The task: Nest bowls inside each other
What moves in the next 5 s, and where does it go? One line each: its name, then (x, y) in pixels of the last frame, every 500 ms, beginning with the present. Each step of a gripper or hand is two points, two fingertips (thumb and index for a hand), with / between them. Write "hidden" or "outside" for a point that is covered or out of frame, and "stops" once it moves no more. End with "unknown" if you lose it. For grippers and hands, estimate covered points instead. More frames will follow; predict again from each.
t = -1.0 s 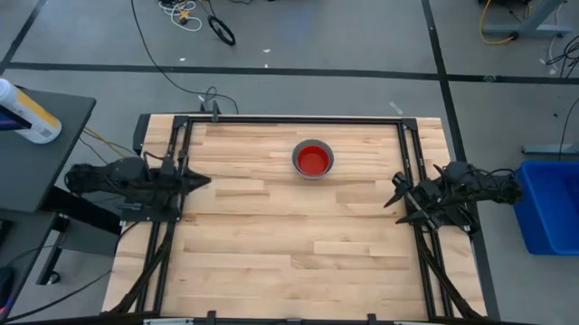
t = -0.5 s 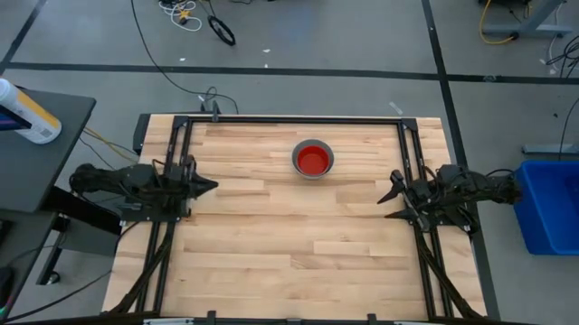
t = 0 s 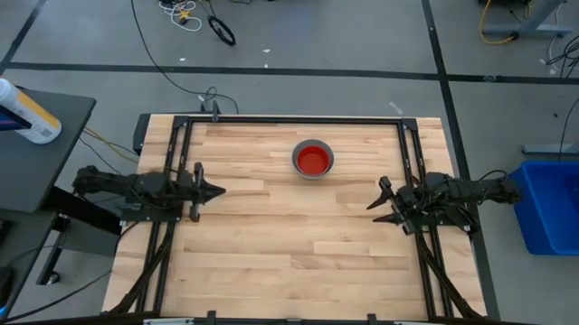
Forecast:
robot's left gripper: (226, 190)/(226, 191) (226, 189)/(226, 190) (226, 190)/(226, 191) (226, 192)/(226, 193) (227, 191)/(227, 192) (228, 184)/(228, 185) (232, 182)/(232, 183) (233, 181)/(233, 182) (233, 180)/(233, 181) (226, 173)/(226, 174) (226, 175)/(226, 176)
robot's right gripper: (373, 221)/(367, 209) (372, 221)/(367, 211) (383, 230)/(378, 221) (373, 233)/(369, 226) (371, 235)/(367, 227) (359, 211)/(358, 201) (358, 200)/(358, 189) (363, 205)/(362, 191) (359, 208)/(357, 193) stops

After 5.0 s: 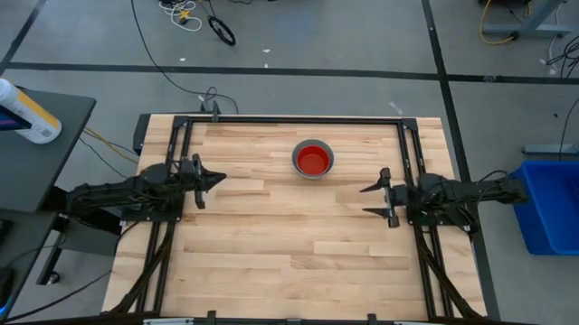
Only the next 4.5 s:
human hand: outside outside outside outside outside outside (0, 305)/(9, 292) (0, 291)/(12, 275) (0, 283)/(4, 271) (0, 284)/(4, 272)
robot's right gripper: (361, 209)/(359, 192) (366, 210)/(363, 194) (364, 202)/(363, 188) (363, 198)/(362, 186) stops

